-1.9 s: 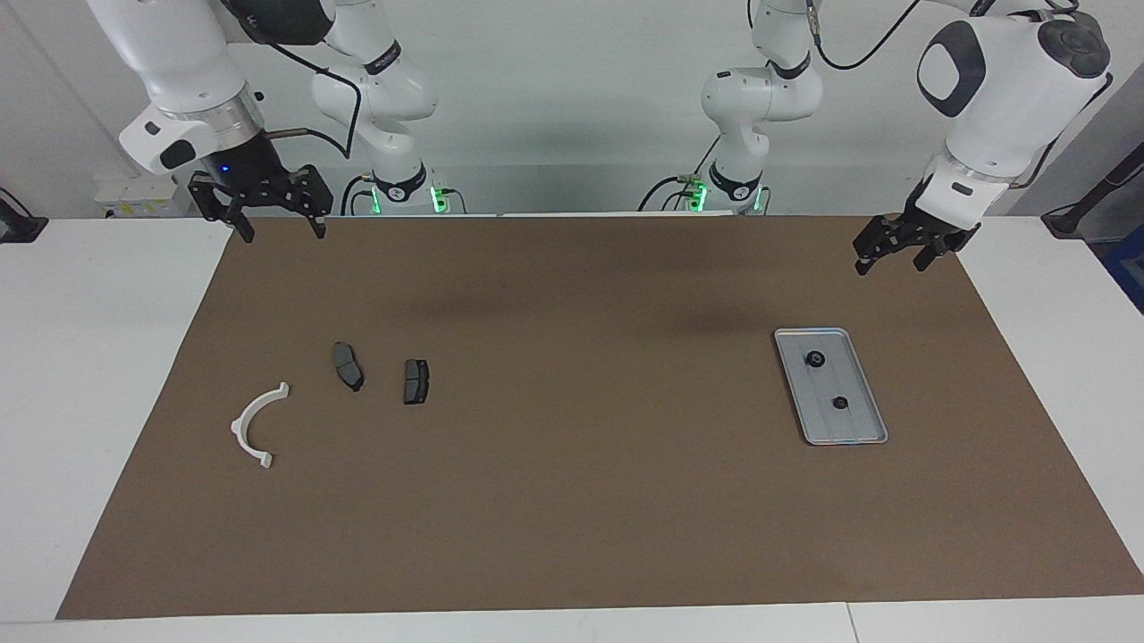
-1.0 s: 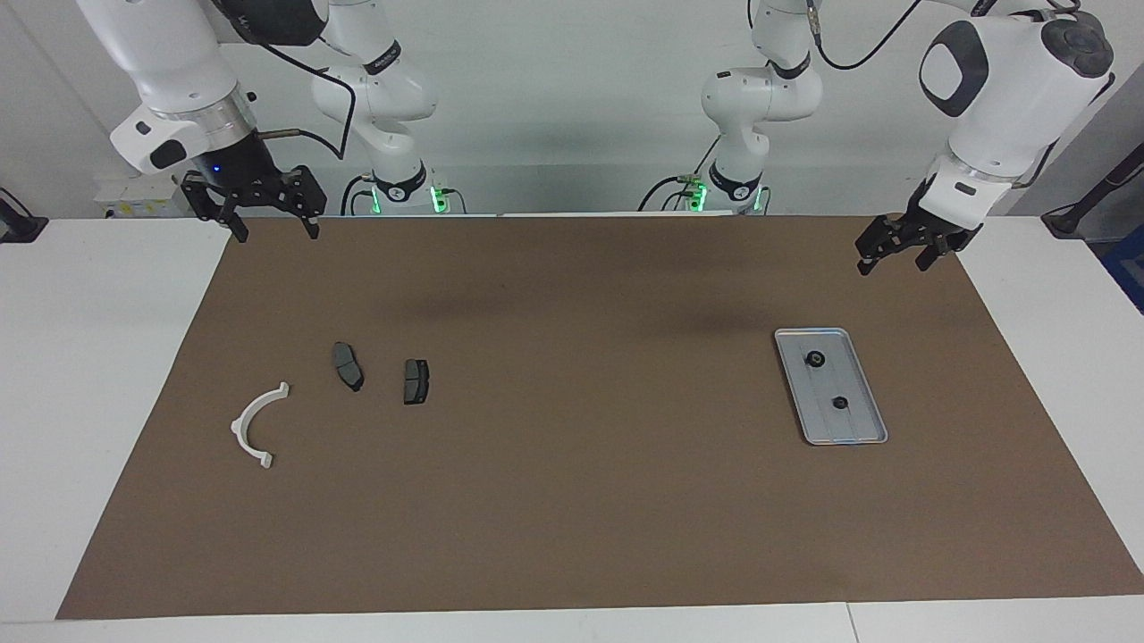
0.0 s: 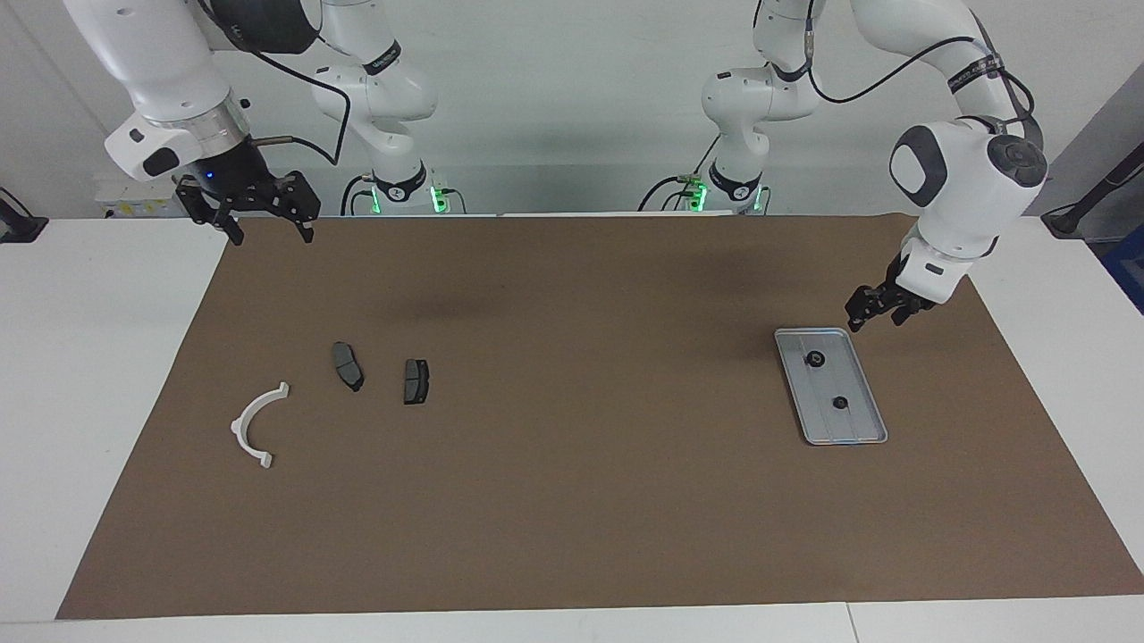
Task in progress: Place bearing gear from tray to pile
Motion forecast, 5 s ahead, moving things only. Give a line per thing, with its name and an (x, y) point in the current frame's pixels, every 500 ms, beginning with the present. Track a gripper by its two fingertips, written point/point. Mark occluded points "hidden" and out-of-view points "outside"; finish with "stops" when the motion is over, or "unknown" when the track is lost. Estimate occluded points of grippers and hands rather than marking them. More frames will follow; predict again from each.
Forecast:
larger black bearing gear: (815, 359) (815, 359) (815, 359) (815, 359) (815, 359) (815, 359) (815, 359) (815, 359) (815, 359) (796, 359) (742, 362)
robot's left gripper: (853, 333)/(891, 327) (832, 347)/(863, 340) (814, 359)/(840, 352) (812, 361)/(837, 354) (807, 368)/(832, 361) (809, 368)/(826, 363) (809, 368)/(826, 363) (810, 368)/(825, 363) (809, 367)/(824, 363) (797, 368)/(813, 363) (725, 371)/(740, 363)
robot's right gripper: (239, 242)/(304, 241) (251, 293)/(314, 291) (272, 341)/(331, 339) (283, 352)/(341, 348) (280, 352)/(339, 349) (275, 352)/(334, 349) stops

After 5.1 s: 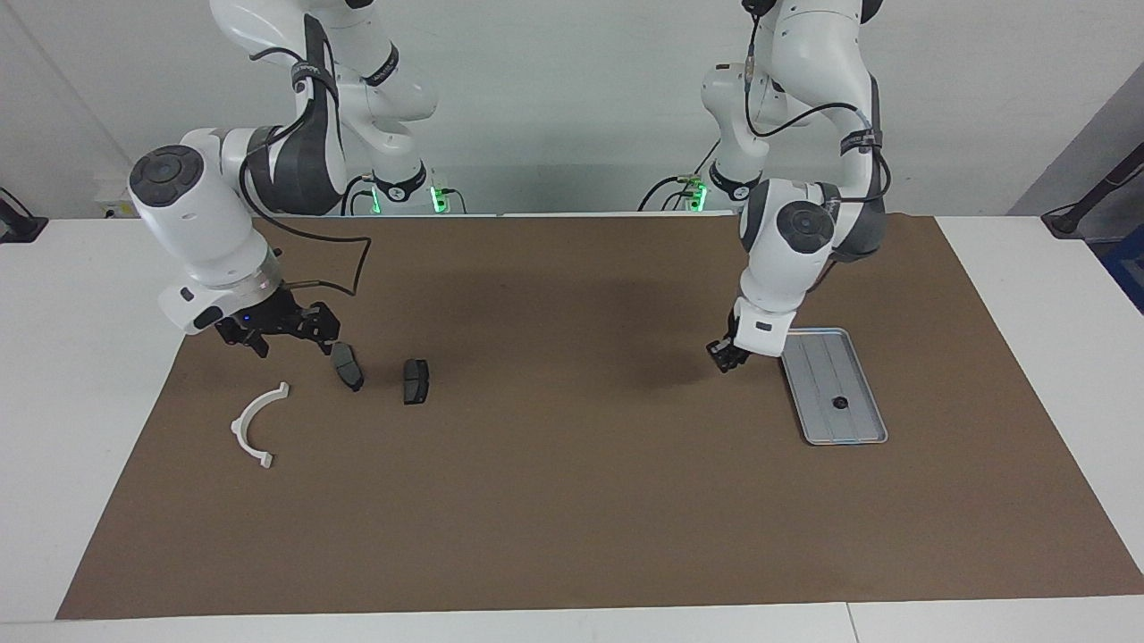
larger black bearing gear: (724, 363) (666, 367) (607, 371) (550, 375) stops
robot's left gripper: (703, 370)/(717, 362) (616, 378)/(632, 370) (567, 375)/(582, 366) (545, 380)/(560, 371) (540, 380)/(554, 371) (538, 382)/(560, 368) (585, 396)/(620, 365) (709, 394)/(749, 370) (816, 394)/(854, 381) (834, 402)/(867, 393) (832, 403)/(862, 395)
robot's right gripper: (266, 353)/(326, 351) (260, 359)/(320, 355) (261, 359)/(321, 355) (263, 359)/(322, 355) (263, 361)/(322, 357) (264, 362)/(323, 358) (266, 366)/(325, 361) (360, 388)/(415, 386) (458, 368)/(509, 368) (508, 353)/(558, 349) (531, 364)/(578, 358)

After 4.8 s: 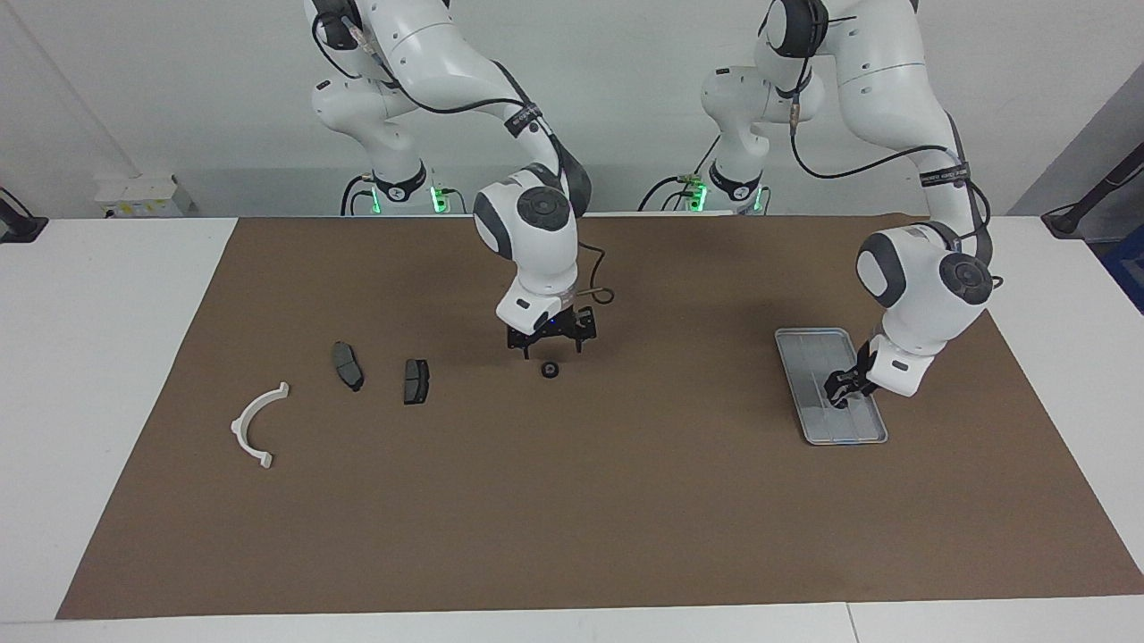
larger black bearing gear: (549, 370) (549, 370) (549, 370) (549, 370) (549, 370) (487, 378) (352, 390) (296, 402) (300, 414) (306, 422) (312, 424)
smaller black bearing gear: (840, 402) (840, 402) (840, 402) (840, 402) (840, 402) (829, 400) (756, 394) (648, 383) (582, 379) (572, 386) (575, 391)
robot's left gripper: (833, 403)/(864, 395) (831, 404)/(860, 396) (830, 406)/(856, 398) (827, 407)/(854, 400) (830, 408)/(851, 402) (833, 406)/(843, 403) (773, 400)/(783, 394) (635, 378)/(645, 372) (579, 386)/(589, 380) (571, 392)/(581, 386) (571, 397)/(581, 391)
robot's right gripper: (528, 356)/(576, 351) (526, 370)/(573, 364) (525, 375)/(571, 369) (539, 377)/(559, 375) (540, 377)/(557, 375) (502, 383)/(521, 382) (331, 403)/(353, 398) (275, 405)/(297, 399) (294, 425)/(314, 420) (300, 432)/(319, 427) (307, 434)/(326, 429)

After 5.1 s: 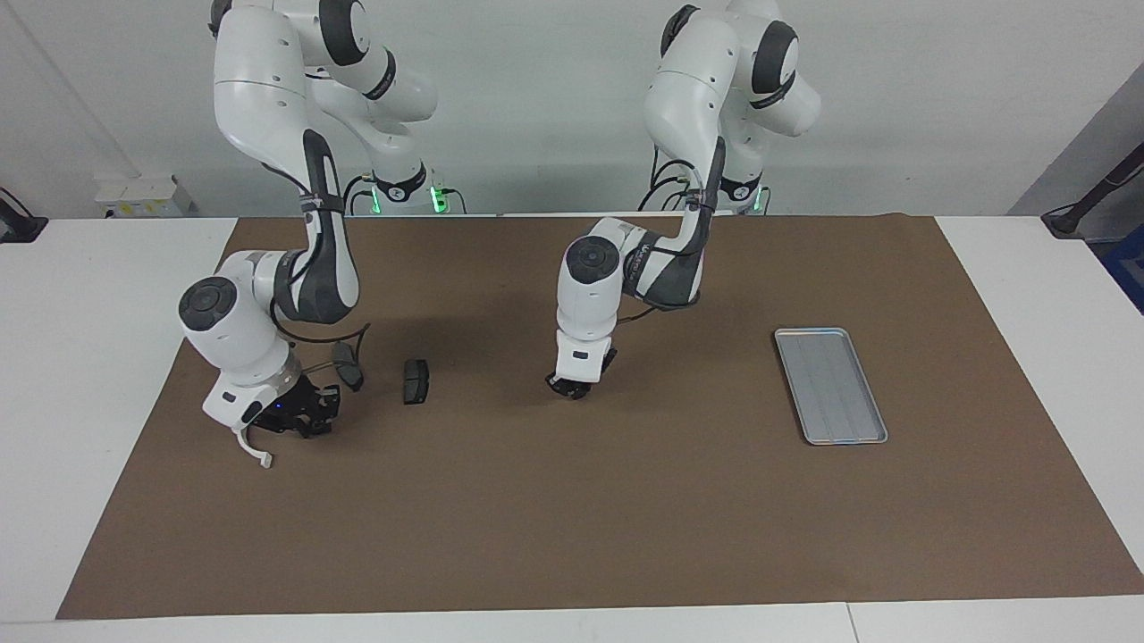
smaller black bearing gear: (576, 393) (578, 393) (580, 393) (581, 393) (581, 393) (581, 393) (581, 393) (581, 393) (581, 393) (576, 395) (506, 419)
robot's left gripper: (571, 397)/(581, 391) (568, 402)/(587, 389) (591, 405)/(627, 376) (753, 378)/(787, 346) (856, 312)/(894, 289) (876, 262)/(917, 249) (859, 260)/(905, 249) (861, 269)/(909, 259) (852, 273)/(902, 264) stops
robot's right gripper: (307, 434)/(326, 429) (296, 433)/(340, 420) (310, 427)/(360, 413) (408, 405)/(458, 399) (507, 372)/(555, 372) (534, 388)/(580, 388) (561, 391)/(606, 390) (560, 398)/(605, 397) (562, 402)/(600, 401) (574, 402)/(586, 402) (495, 427)/(508, 426)

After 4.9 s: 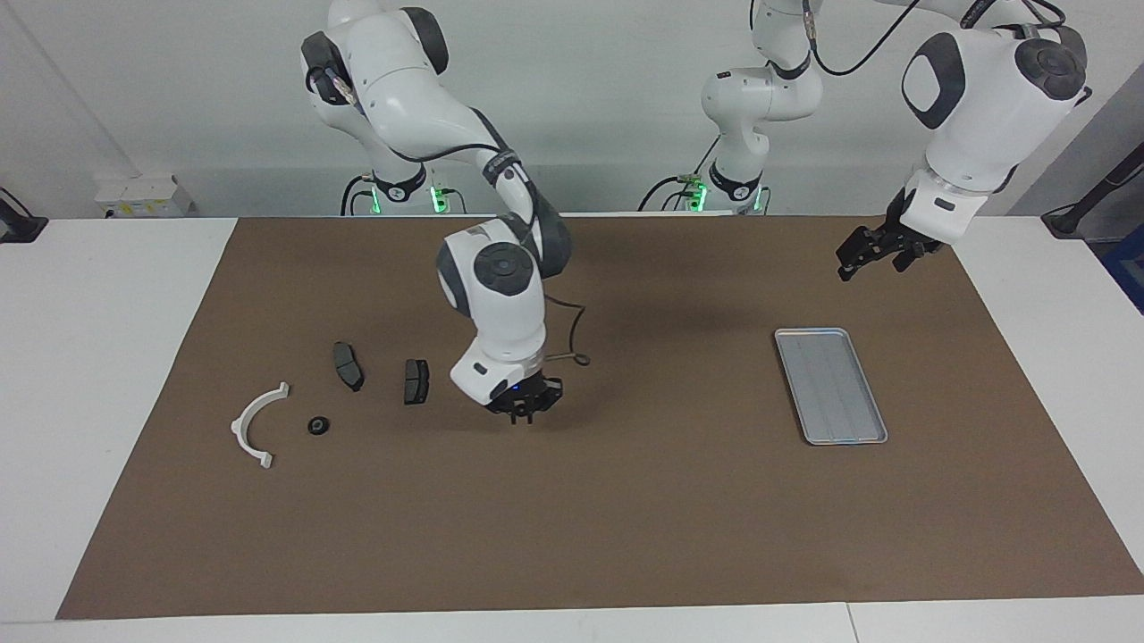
smaller black bearing gear: (522, 416) (411, 433) (366, 430) (361, 417) stops
robot's right gripper: (516, 421)/(529, 420) (390, 443)/(403, 440) (357, 438)/(369, 435) (357, 424)/(370, 420) (353, 423)/(366, 420) (338, 414)/(389, 403) (308, 377)/(371, 368) (260, 298)/(328, 296) (266, 252)/(333, 250) stops

